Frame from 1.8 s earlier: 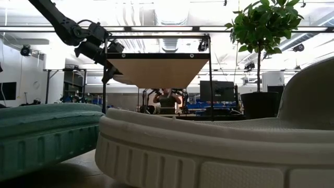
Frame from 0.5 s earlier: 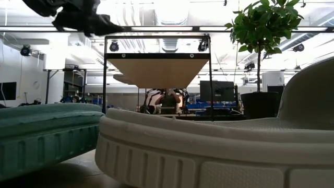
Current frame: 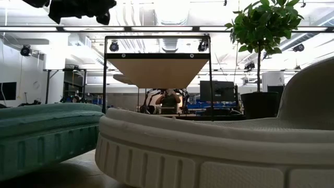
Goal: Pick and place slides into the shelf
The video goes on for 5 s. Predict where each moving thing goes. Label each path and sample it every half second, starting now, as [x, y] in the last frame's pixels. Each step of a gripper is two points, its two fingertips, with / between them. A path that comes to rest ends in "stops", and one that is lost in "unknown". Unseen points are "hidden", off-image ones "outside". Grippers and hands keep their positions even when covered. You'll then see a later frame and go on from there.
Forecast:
beige slide sandal: [240, 140] [240, 140] [240, 140] [240, 140] [240, 140] [240, 140] [234, 142] [227, 96] [219, 50] hidden hidden
robot's left gripper: [115, 3]/[114, 2] [120, 8]/[120, 7] [122, 6]/[121, 6] outside outside [123, 1]/[123, 0] [123, 2]/[123, 1] [123, 2]/[123, 1] [125, 5]/[124, 4] [133, 15]/[132, 14] outside

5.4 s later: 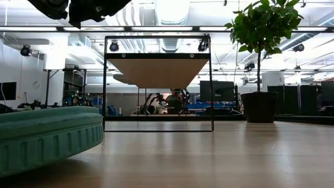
beige slide sandal: hidden hidden hidden hidden [193, 3] [195, 5] [200, 6] [195, 5] [171, 3] [158, 4] [160, 6]
robot's left gripper: outside outside outside outside outside outside outside/[180, 8] outside/[180, 0] outside outside outside

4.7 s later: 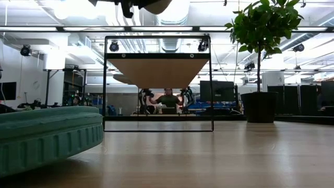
beige slide sandal: [158, 5] [161, 5] [164, 4] [166, 4] [170, 4] [186, 8] [186, 11] [187, 15] [185, 18] [181, 17] [176, 17]

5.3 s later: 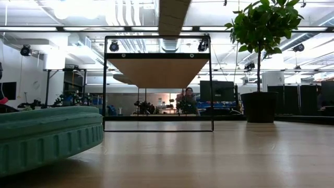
beige slide sandal: [173, 17] [166, 11] [159, 6] [154, 2] [156, 2] [158, 3] [166, 7] [163, 12] [152, 29] [149, 36] [150, 34]
robot's left gripper: outside outside outside outside outside outside outside outside outside outside [122, 3]/[121, 12]
robot's right gripper: outside outside outside outside outside outside outside [182, 13]/[183, 12] [180, 37]/[180, 36] [175, 43]/[175, 41] [176, 38]/[177, 37]

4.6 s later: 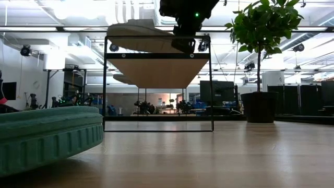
beige slide sandal: [149, 37] [150, 33] [150, 36] [159, 30] [160, 27] [160, 28] [160, 29] [158, 31] [154, 34] [150, 39] [147, 47]
robot's left gripper: outside [124, 4]/[124, 14] [125, 7]/[125, 17] [116, 14]/[113, 22] [122, 18]/[120, 26] [122, 16]/[121, 24] [132, 25]/[130, 33] [135, 22]/[133, 29] [135, 22]/[134, 23] [126, 38]/[125, 39] [124, 50]/[124, 51]
robot's right gripper: [175, 42]/[176, 41] [175, 38]/[176, 37] [176, 39]/[177, 38] [185, 30]/[185, 29] [186, 33]/[186, 32] [184, 34]/[184, 33] [183, 34]/[183, 33] [185, 32]/[186, 31] [187, 31]/[187, 28] [201, 9]/[205, 5] [204, 2]/[206, 2]

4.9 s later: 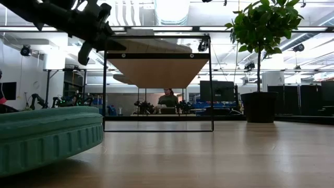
beige slide sandal: [147, 46] [147, 53] [146, 60] [146, 64] [145, 67] stops
robot's left gripper: [125, 46]/[125, 46] [124, 56]/[124, 56] [130, 65]/[129, 67] [128, 68]/[126, 71] [127, 68]/[123, 78] [117, 73]/[113, 84] [119, 66]/[116, 77] [111, 61]/[109, 72] [102, 48]/[104, 59] [114, 30]/[115, 33] [115, 28]/[115, 29]
robot's right gripper: [204, 1]/[206, 1] [203, 3]/[206, 3] [203, 4]/[206, 4] [204, 7]/[206, 6] [205, 10]/[207, 9] [205, 12]/[207, 11] [205, 12]/[207, 11] [205, 12]/[207, 11] [205, 13]/[207, 12] [197, 31]/[198, 30] [171, 43]/[172, 43]

